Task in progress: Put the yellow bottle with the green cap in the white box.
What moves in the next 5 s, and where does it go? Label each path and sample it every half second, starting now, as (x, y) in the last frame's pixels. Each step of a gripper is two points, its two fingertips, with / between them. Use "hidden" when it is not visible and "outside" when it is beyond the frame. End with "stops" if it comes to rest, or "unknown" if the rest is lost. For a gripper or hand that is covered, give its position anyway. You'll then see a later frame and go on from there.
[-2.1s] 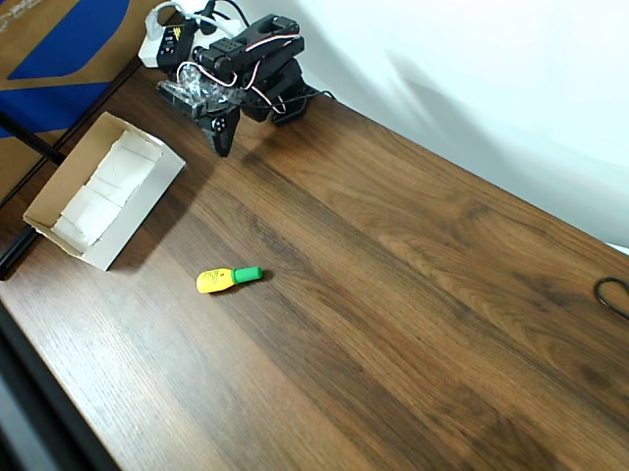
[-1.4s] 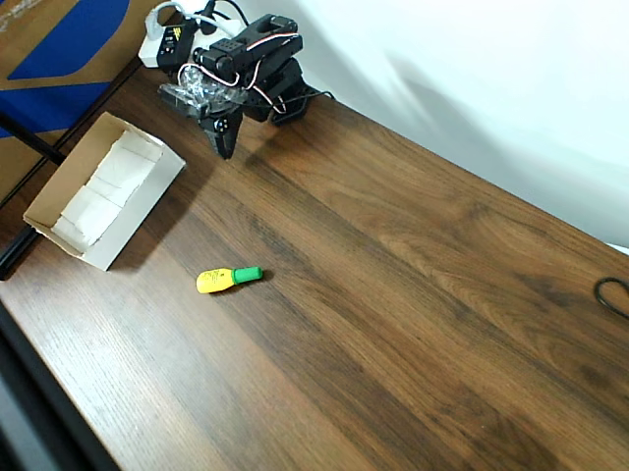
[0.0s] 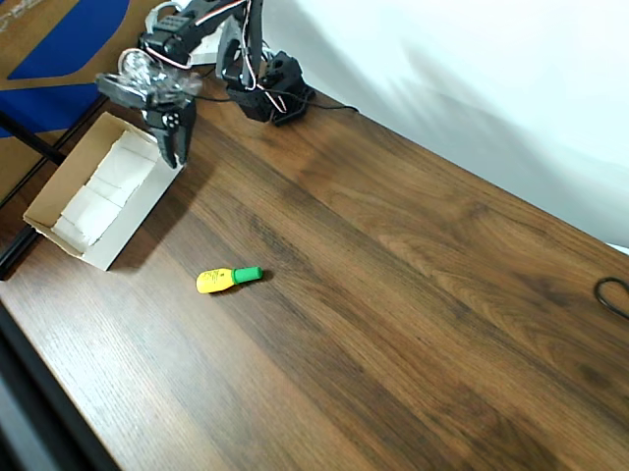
yellow bottle with green cap: (226, 279) (226, 279) (226, 279) (226, 279) (226, 279) (226, 279) (226, 279) (226, 279) (226, 279) (224, 273) (220, 263)
black robot gripper: (174, 168)/(184, 165) (197, 195)/(205, 188) (220, 221)/(226, 210) (222, 241)/(229, 226) (220, 259)/(228, 240) (244, 268)/(248, 248) (243, 267)/(248, 247) (225, 271)/(233, 250) (227, 279)/(235, 259) (228, 278)/(237, 259) (231, 271)/(238, 254)

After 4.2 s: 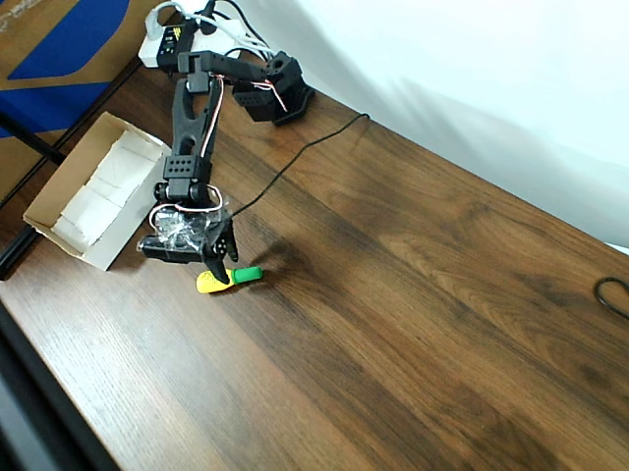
yellow bottle with green cap: (226, 279) (222, 269) (219, 260) (215, 250) (157, 201) (116, 169) (101, 162) (86, 156) (85, 170) (100, 182) (102, 184)
black robot gripper: (227, 283)/(236, 262) (229, 275)/(237, 257) (232, 268)/(238, 252) (234, 260)/(240, 246) (171, 215)/(183, 205) (124, 186)/(141, 178) (103, 179)/(121, 173) (81, 172)/(101, 169) (82, 186)/(100, 183) (78, 186)/(101, 183) (99, 162)/(108, 163)

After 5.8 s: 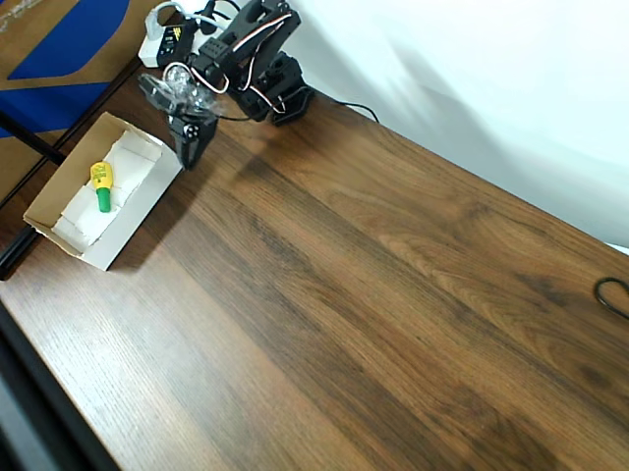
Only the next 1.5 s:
black robot gripper: (187, 170)/(191, 169) (211, 166)/(215, 165) (220, 155)/(224, 154) (219, 155)/(223, 154)

